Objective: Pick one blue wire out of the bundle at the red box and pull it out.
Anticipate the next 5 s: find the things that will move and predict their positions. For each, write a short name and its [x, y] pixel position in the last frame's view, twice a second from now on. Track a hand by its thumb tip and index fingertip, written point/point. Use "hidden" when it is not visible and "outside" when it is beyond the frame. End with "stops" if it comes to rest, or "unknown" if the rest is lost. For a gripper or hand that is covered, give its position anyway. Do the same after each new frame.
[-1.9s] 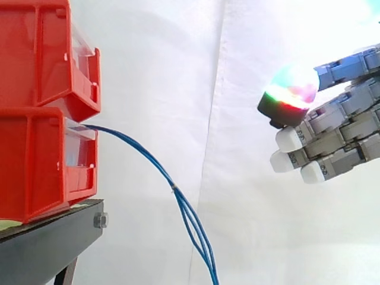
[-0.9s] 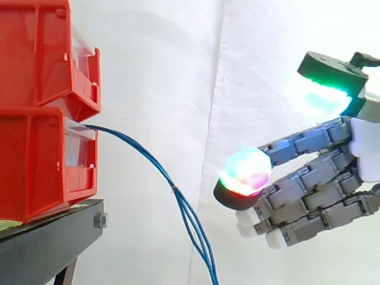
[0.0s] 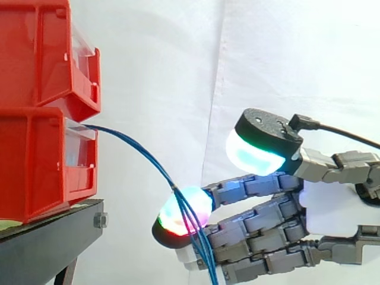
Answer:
single blue wire: [173, 186] [171, 186] [185, 180] [188, 178] [190, 176] [194, 173] [198, 170] [201, 168] [212, 164] [217, 163] [219, 162]
blue wire bundle: [173, 185] [170, 185] [183, 180] [186, 178] [188, 176] [192, 173] [198, 170] [201, 168] [212, 164] [216, 163] [219, 161]
five-fingered robot hand: [247, 154]/[182, 214] [220, 169]/[160, 220] [208, 172]/[167, 206] [205, 175]/[173, 203] [203, 172]/[175, 198] [203, 162]/[174, 189] [205, 154]/[178, 181] [209, 156]/[185, 182] [215, 151]/[193, 175] [219, 150]/[199, 175] [220, 137]/[202, 175]

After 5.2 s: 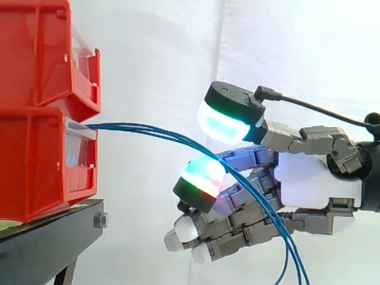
single blue wire: [220, 160] [223, 162] [223, 163] [222, 160] [223, 157] [223, 157] [223, 157] [224, 157] [225, 157] [229, 154] [232, 148]
blue wire bundle: [220, 160] [223, 163] [221, 163] [222, 161] [224, 158] [223, 158] [223, 157] [224, 157] [225, 157] [228, 154] [233, 149]
five-fingered robot hand: [218, 125]/[203, 174] [218, 145]/[205, 176] [223, 152]/[206, 175] [226, 147]/[206, 172] [221, 131]/[206, 170] [216, 131]/[207, 170] [218, 128]/[208, 169] [220, 131]/[207, 168] [221, 136]/[209, 169] [223, 131]/[210, 165] [226, 119]/[211, 158]

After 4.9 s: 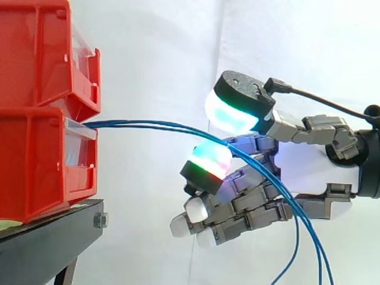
five-fingered robot hand: [226, 116]/[211, 158] [226, 130]/[211, 158] [232, 151]/[210, 159] [229, 136]/[210, 158] [225, 122]/[211, 158] [223, 120]/[211, 158] [222, 125]/[212, 158] [221, 127]/[212, 158] [221, 127]/[212, 158] [221, 126]/[212, 157] [224, 131]/[211, 159]

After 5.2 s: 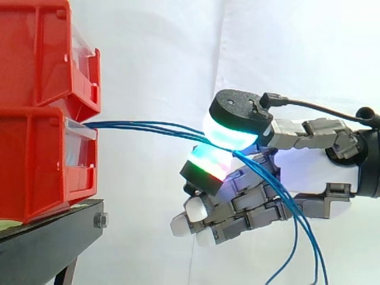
single blue wire: [235, 151] [233, 153] [232, 151] [232, 150] [231, 150] [232, 149] [237, 149] [239, 146] [247, 132] [253, 125] [253, 126]
blue wire bundle: [230, 152] [228, 154] [199, 165] [171, 176] [162, 180] stops
five-fingered robot hand: [225, 132]/[211, 160] [225, 135]/[209, 160] [228, 142]/[209, 160] [230, 149]/[208, 159] [226, 137]/[207, 158] [219, 119]/[207, 157] [218, 125]/[210, 157] [221, 124]/[213, 155] [234, 113]/[227, 145] [242, 108]/[236, 139] [242, 109]/[236, 140]

